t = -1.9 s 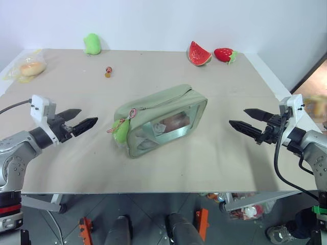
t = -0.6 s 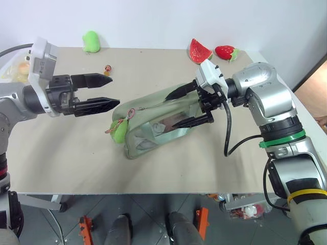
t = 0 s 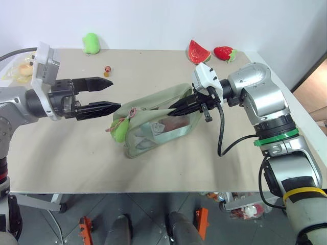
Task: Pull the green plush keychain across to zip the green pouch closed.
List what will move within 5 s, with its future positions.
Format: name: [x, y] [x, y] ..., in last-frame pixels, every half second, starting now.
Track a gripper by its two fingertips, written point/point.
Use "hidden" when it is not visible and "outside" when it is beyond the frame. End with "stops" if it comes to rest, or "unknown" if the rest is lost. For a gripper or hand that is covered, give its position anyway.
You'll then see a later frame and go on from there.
green zippered pouch with clear window: [159, 120] [162, 117] [163, 114] [165, 110] [164, 108] [162, 109] stops
green plush keychain: [120, 130] [124, 124] [122, 113] [121, 102] [118, 98] [116, 101] [115, 101] stops
left gripper: [113, 83]/[122, 105] [111, 80]/[119, 101] [108, 80]/[117, 100] [105, 80]/[115, 100] [105, 79]/[114, 99] [103, 79]/[112, 99] [104, 91]/[112, 110] [100, 97]/[110, 113] [98, 100]/[109, 113] [102, 101]/[113, 113] [108, 103]/[116, 111]
right gripper: [168, 108]/[167, 115] [172, 103]/[171, 109] [170, 96]/[167, 102] [167, 89]/[164, 95] [163, 88]/[161, 97] [159, 89]/[156, 105] [200, 87]/[197, 105] [203, 91]/[198, 108] [201, 98]/[196, 105] stops

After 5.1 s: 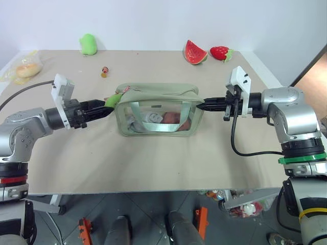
green plush keychain: [113, 101] [114, 99] [131, 81] [143, 82] [155, 84] [164, 85] stops
left gripper: [109, 103]/[114, 108] [111, 102]/[113, 104] [128, 78]/[131, 81] [130, 70]/[135, 76] [132, 62]/[138, 71] [118, 56]/[125, 66] [115, 100]/[120, 108] [121, 106]/[125, 111] [122, 107]/[126, 109] stops
right gripper: [201, 101]/[196, 106] [202, 102]/[197, 107] [203, 102]/[198, 107] [203, 102]/[197, 108] [202, 103]/[197, 108] [201, 103]/[196, 108] [201, 103]/[196, 108] [202, 103]/[196, 109] [195, 91]/[188, 102] [176, 63]/[168, 82] [166, 71]/[160, 88]

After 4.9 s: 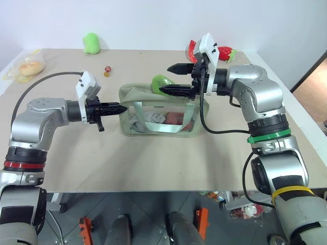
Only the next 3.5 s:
green plush keychain: [163, 85] [164, 85] [174, 70] [201, 84] [229, 98] [218, 113] [214, 117] [211, 121]
right gripper: [167, 69]/[159, 89] [166, 79]/[162, 85] [177, 65]/[173, 69] [204, 80]/[202, 84] [231, 94]/[230, 99] [220, 108]/[217, 114] [217, 108]/[213, 117] [221, 103]/[213, 118]

